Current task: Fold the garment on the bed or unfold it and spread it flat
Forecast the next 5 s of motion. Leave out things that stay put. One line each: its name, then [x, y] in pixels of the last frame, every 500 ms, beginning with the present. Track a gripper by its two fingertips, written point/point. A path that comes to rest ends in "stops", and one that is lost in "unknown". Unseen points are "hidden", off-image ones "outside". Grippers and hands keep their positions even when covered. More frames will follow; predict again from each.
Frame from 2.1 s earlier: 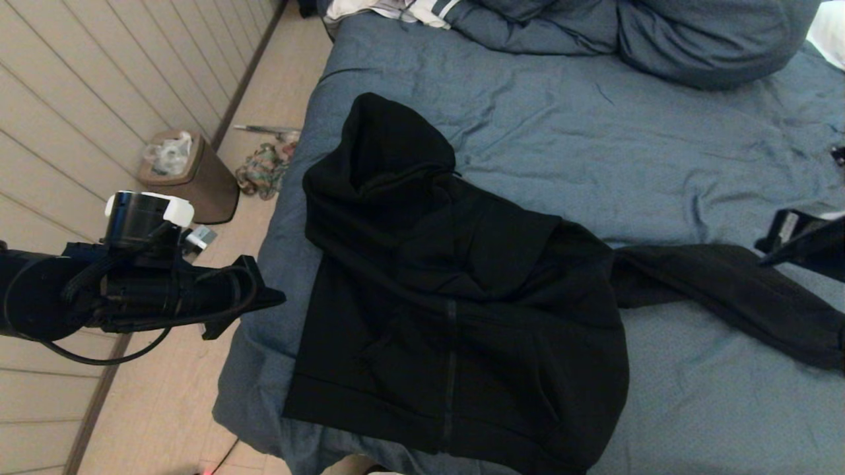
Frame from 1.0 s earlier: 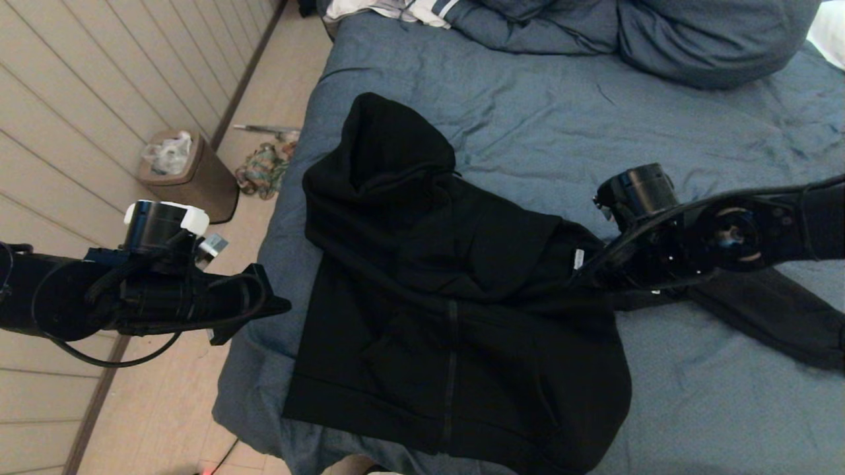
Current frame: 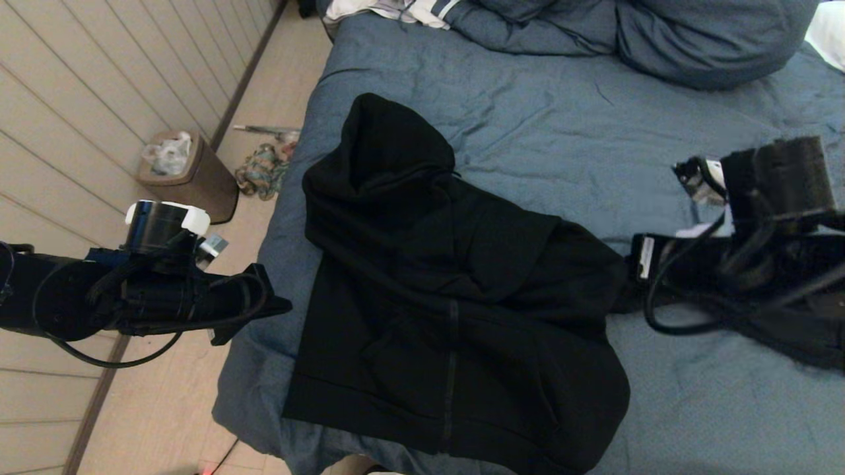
black zip hoodie: [485, 305] [485, 305] [485, 305] [485, 305] [485, 306] [485, 305] [487, 300] [490, 292] stops
robot's right gripper: [631, 260]/[633, 261] [553, 224]/[586, 225] [555, 212]/[603, 216] [559, 226]/[614, 230] [544, 258]/[597, 254] [573, 258]/[593, 257] [576, 216]/[578, 216] [574, 160]/[576, 160] [572, 156]/[575, 156] [562, 136]/[600, 137] [580, 125]/[616, 129]

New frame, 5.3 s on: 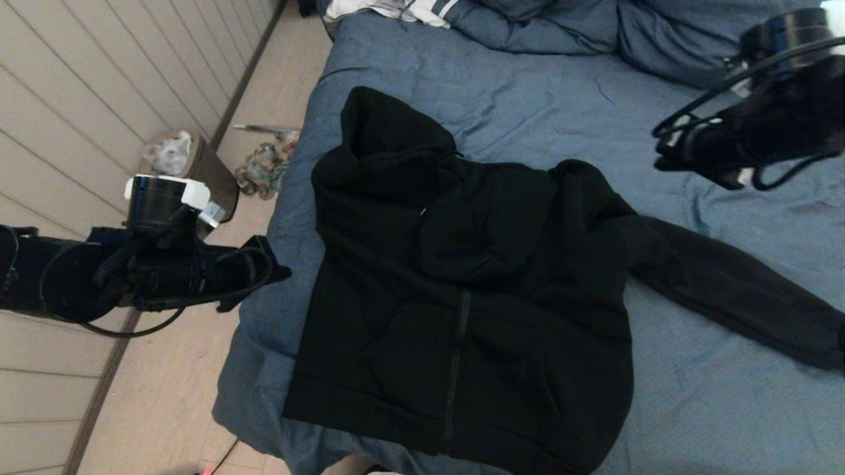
black zip hoodie: [491, 290] [491, 290] [491, 290] [491, 290] [491, 290] [491, 290] [491, 290] [489, 289] [477, 290] [474, 286] [476, 282]
robot's left gripper: [296, 274]/[297, 273] [373, 230]/[374, 229] [488, 239]/[498, 237] [483, 258]/[528, 249] [427, 238]/[475, 226] [419, 241]/[468, 228] [447, 236]/[455, 234] [424, 201]/[425, 200] [284, 126]/[285, 125] [288, 102]/[289, 101] [332, 67]/[333, 66]
robot's right gripper: [657, 167]/[659, 168] [724, 257]/[726, 258] [746, 270]/[748, 272] [764, 266]/[766, 268] [766, 264]/[768, 266] [763, 268]/[765, 270] [757, 280]/[759, 282] [761, 278]/[763, 280] [748, 283]/[750, 285] [728, 283]/[730, 285] [574, 357]/[576, 356]

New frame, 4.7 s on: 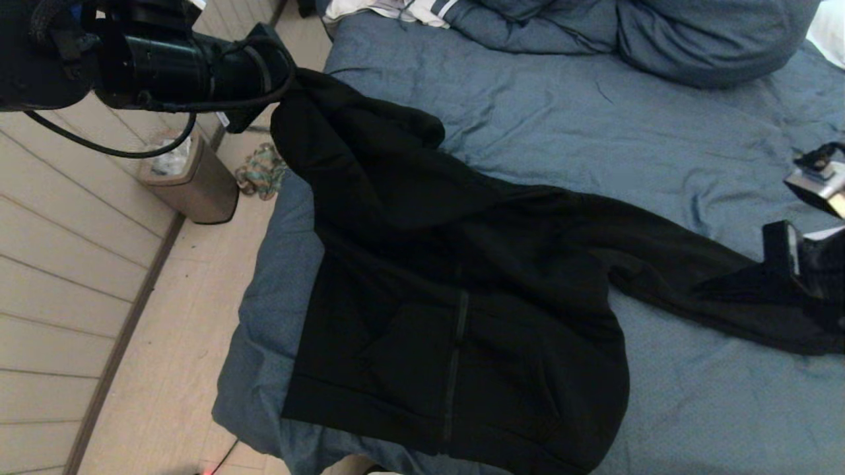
robot's left gripper: [306, 88]/[307, 87] [339, 68]/[340, 67] [371, 91]/[372, 90] [398, 148]/[400, 148] [400, 165]/[416, 157] [356, 203]/[408, 183] [310, 240]/[377, 216] [274, 243]/[343, 214] [242, 252]/[314, 219] [230, 259]/[304, 225] [224, 262]/[298, 227]
robot's right gripper: [696, 292]/[698, 293] [505, 367]/[507, 367] [412, 306]/[414, 305] [447, 197]/[449, 197] [480, 173]/[482, 173] [514, 154]/[516, 154] [608, 135]/[610, 135] [572, 121]/[574, 121] [459, 146]/[461, 147] [380, 205]/[382, 205] [353, 240]/[355, 240]

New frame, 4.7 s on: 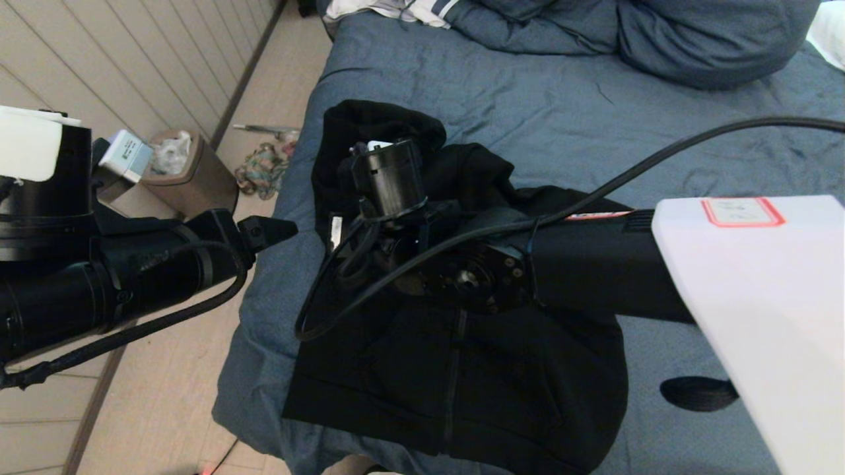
black zip hoodie: [487, 292] [487, 292] [487, 292] [488, 287] [492, 284] [501, 279] stops
robot's left gripper: [227, 260]/[301, 226] [224, 265]/[297, 229] [224, 274]/[297, 238] [227, 298]/[299, 263] [221, 311]/[293, 277] [225, 311]/[298, 278] [227, 314]/[301, 282] [231, 317]/[304, 286] [232, 322]/[305, 291] [238, 324]/[310, 294] [239, 325]/[311, 295]
robot's right gripper: [358, 222]/[360, 222] [359, 254]/[361, 254] [414, 214]/[416, 214] [512, 169]/[513, 169] [590, 153]/[592, 153] [657, 144]/[659, 144] [669, 142]/[671, 142] [657, 151]/[659, 151] [616, 161]/[618, 161] [598, 145]/[633, 150] [577, 155]/[626, 167]

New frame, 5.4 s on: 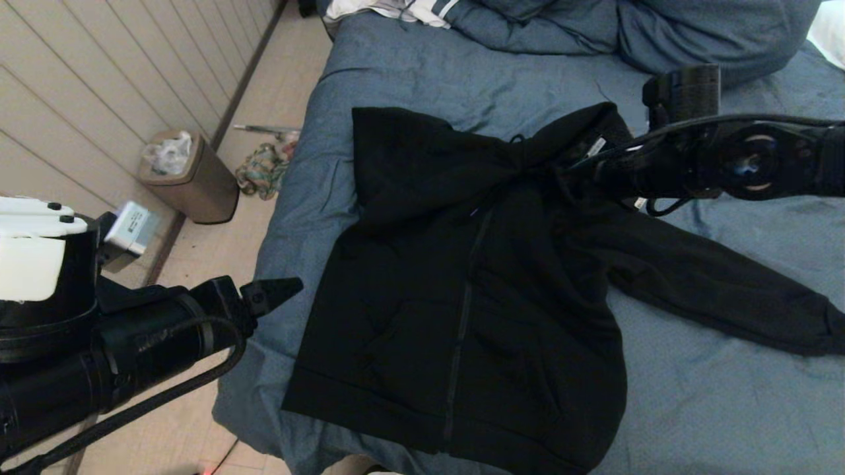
black zip hoodie: [503, 277] [503, 277] [503, 277] [503, 277] [503, 277] [503, 277] [503, 277] [504, 281] [516, 294] [519, 301] [523, 307]
robot's left gripper: [234, 314]/[305, 282] [240, 239]/[306, 201] [295, 188]/[347, 159] [346, 170]/[357, 164] [367, 191]/[374, 187] [364, 205]/[395, 191] [374, 210]/[401, 199] [399, 214]/[401, 213] [445, 281]/[448, 281] [482, 360]/[485, 360] [475, 379]/[510, 387]
robot's right gripper: [561, 161]/[602, 192] [583, 223]/[584, 225] [606, 248]/[607, 249] [606, 262]/[607, 264] stops

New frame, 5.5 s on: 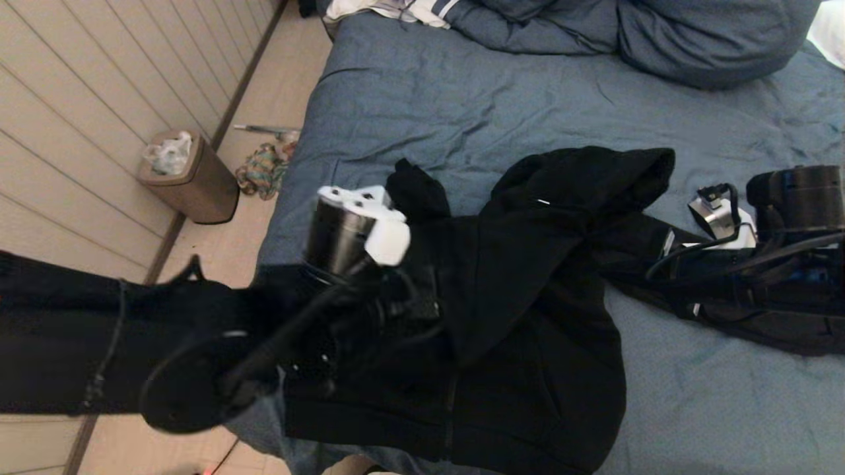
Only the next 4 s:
black zip hoodie: [526, 313] [526, 313] [526, 313] [526, 313] [526, 313] [522, 311] [505, 295] [488, 279] [475, 272]
robot's left gripper: [399, 276]/[458, 274] [361, 217]/[413, 205] [407, 191]/[408, 191] [409, 196]/[436, 192] [405, 215]/[447, 214] [417, 216]/[419, 216] [370, 162]/[371, 161] [256, 100]/[257, 99] [157, 135]/[158, 135]

